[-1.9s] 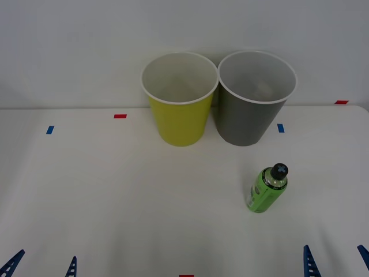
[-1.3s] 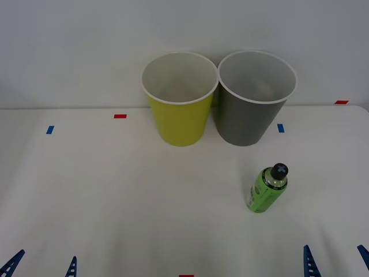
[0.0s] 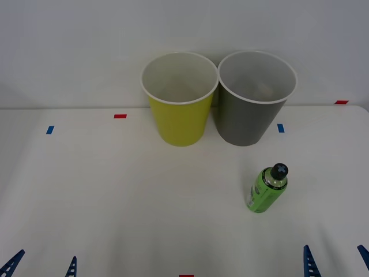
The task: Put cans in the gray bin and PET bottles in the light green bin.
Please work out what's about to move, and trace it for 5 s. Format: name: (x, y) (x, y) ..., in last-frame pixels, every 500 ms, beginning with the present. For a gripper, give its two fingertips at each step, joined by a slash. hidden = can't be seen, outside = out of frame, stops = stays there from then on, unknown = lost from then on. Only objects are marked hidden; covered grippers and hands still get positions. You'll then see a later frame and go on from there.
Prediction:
green PET bottle with black cap: (268, 189) (268, 189) (268, 189) (268, 189) (268, 189) (268, 189) (268, 189) (268, 189) (270, 188) (272, 186) (271, 167)
robot's right gripper: (309, 248)/(358, 247) (304, 251)/(352, 251) (293, 246)/(341, 243) (275, 235)/(320, 227) (255, 222)/(297, 211) (252, 201)/(293, 192) (248, 186)/(288, 177) (248, 179)/(287, 171) (264, 175)/(273, 174) (268, 175)/(273, 174) (262, 157)/(268, 155)

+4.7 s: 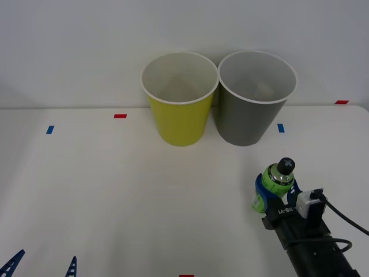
green PET bottle with black cap: (273, 186) (271, 157) (268, 128) (258, 97) (238, 60) (221, 29) (198, 16) (188, 19) (186, 35) (177, 94) (175, 108)
robot's right gripper: (266, 171)/(272, 170) (260, 148)/(266, 147) (258, 113)/(264, 113) (253, 85)/(260, 86) (229, 41)/(236, 42) (211, 2)/(218, 2) outside outside outside (150, 0)/outside (206, 31)/(254, 17)

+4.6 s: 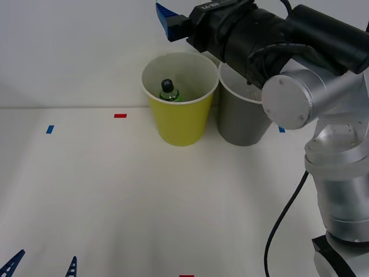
robot's right gripper: (158, 4)/outside (219, 36)/(268, 22) (277, 73)/(328, 63) (307, 118)/(358, 111) (307, 139)/(354, 140) (315, 155)/(364, 156) (322, 168)/outside (325, 185)/outside (326, 224)/outside (323, 246)/outside (317, 262)/(365, 268)

